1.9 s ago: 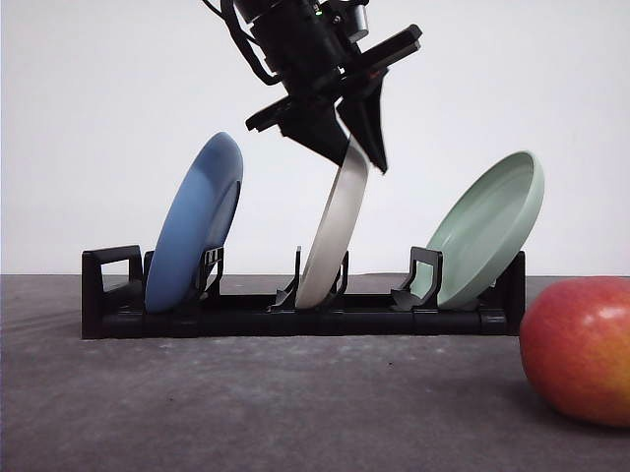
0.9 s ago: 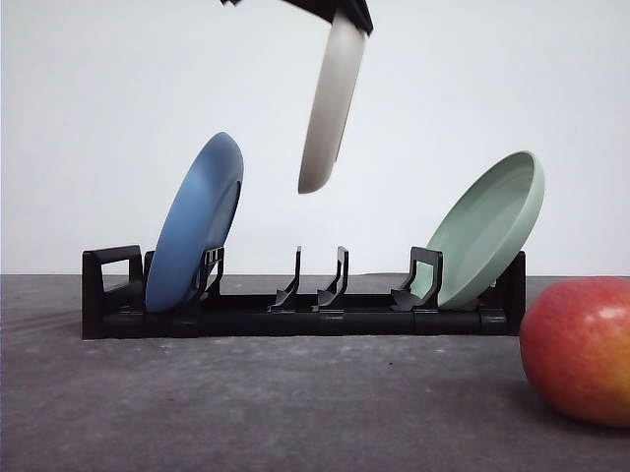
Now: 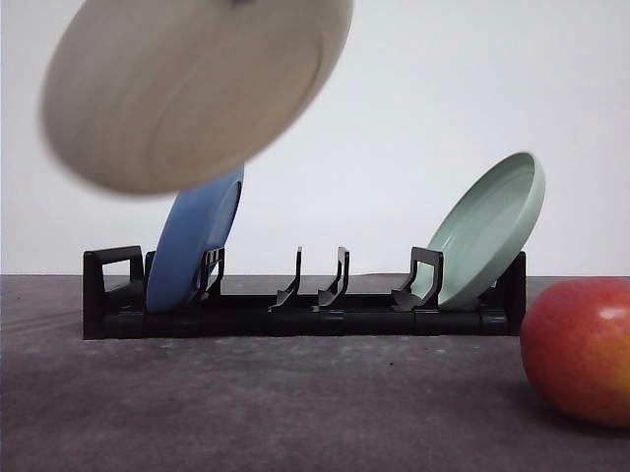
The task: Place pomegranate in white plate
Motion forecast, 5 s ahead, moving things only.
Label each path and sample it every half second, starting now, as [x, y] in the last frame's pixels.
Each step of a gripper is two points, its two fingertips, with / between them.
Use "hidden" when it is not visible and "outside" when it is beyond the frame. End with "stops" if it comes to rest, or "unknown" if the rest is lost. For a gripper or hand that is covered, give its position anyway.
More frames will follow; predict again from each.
white plate: [197, 69] [183, 329] [209, 382] stops
red-orange pomegranate: [597, 351] [597, 351] [597, 351] [597, 351] [597, 351] [597, 351] [597, 351] [594, 352] [480, 337] [337, 318] [234, 307]
left gripper: outside [219, 334]/[230, 360] [240, 414]/[253, 449] [225, 227]/[306, 254] [218, 128]/[335, 150] outside outside outside outside outside outside
right gripper: outside outside outside outside outside [498, 96]/[597, 141] [516, 289]/[628, 318] [532, 373]/[628, 372] [417, 369]/[522, 368] [268, 349]/[386, 356] [161, 337]/[288, 349]

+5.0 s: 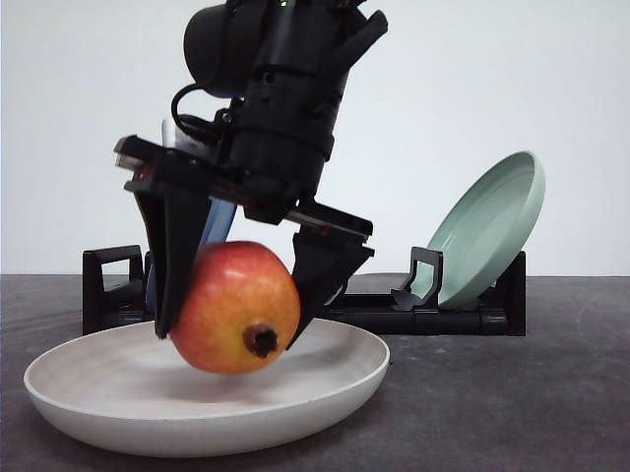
red-orange pomegranate: [234, 308] [234, 327] [232, 329] stops
right gripper: [161, 338]/[288, 349] [151, 350]/[296, 361] outside outside outside outside outside outside outside outside outside

